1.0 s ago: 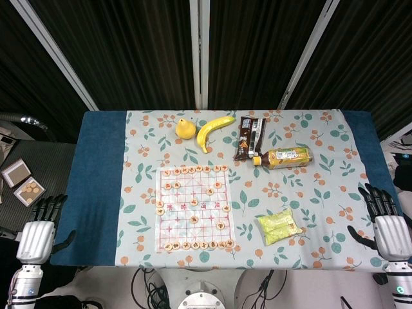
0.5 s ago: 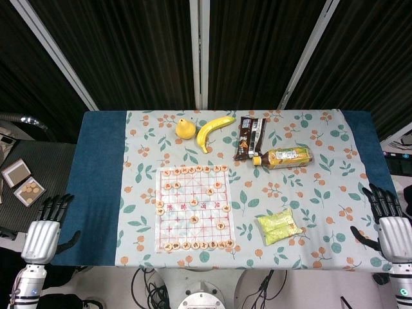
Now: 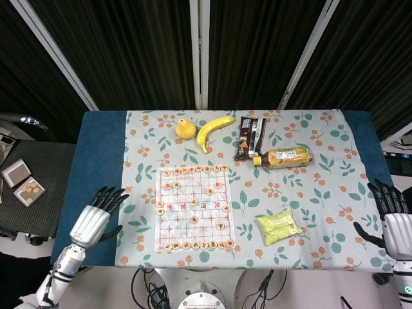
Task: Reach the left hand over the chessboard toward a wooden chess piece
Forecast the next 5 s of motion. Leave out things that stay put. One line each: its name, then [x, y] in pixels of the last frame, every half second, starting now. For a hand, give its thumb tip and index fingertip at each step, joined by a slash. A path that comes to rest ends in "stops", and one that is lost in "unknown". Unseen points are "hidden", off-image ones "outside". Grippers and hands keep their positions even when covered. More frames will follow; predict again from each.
round wooden chess piece: [160, 211] [160, 211] [160, 211] [160, 211] [160, 211] [160, 211] [160, 211] [160, 212] [162, 211] [177, 209] [185, 208]
left robot hand: [121, 226]/[128, 194] [141, 225]/[153, 200] [150, 221]/[165, 203] [150, 218]/[164, 205] [153, 216]/[167, 205] [156, 215]/[169, 207] [156, 216]/[169, 207] [156, 216]/[168, 207] [159, 215]/[171, 204] [175, 212]/[187, 201] [183, 211]/[194, 200]
right robot hand: [355, 223]/[368, 183] [358, 222]/[373, 182] [358, 222]/[373, 183] [358, 221]/[373, 182] [355, 221]/[370, 182] [354, 222]/[368, 182] [355, 222]/[369, 183] [355, 223]/[368, 183] [355, 222]/[369, 183] [357, 223]/[372, 183] [362, 222]/[380, 183]

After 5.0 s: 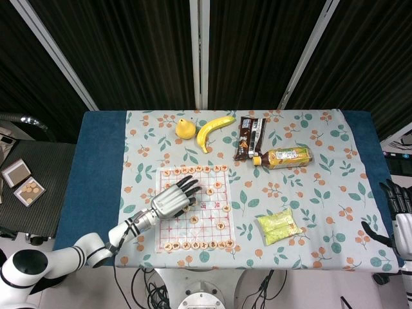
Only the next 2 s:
left robot hand: [183, 211]/[194, 200] [183, 213]/[194, 202] [182, 214]/[194, 203] [175, 214]/[191, 200] [167, 213]/[185, 194]

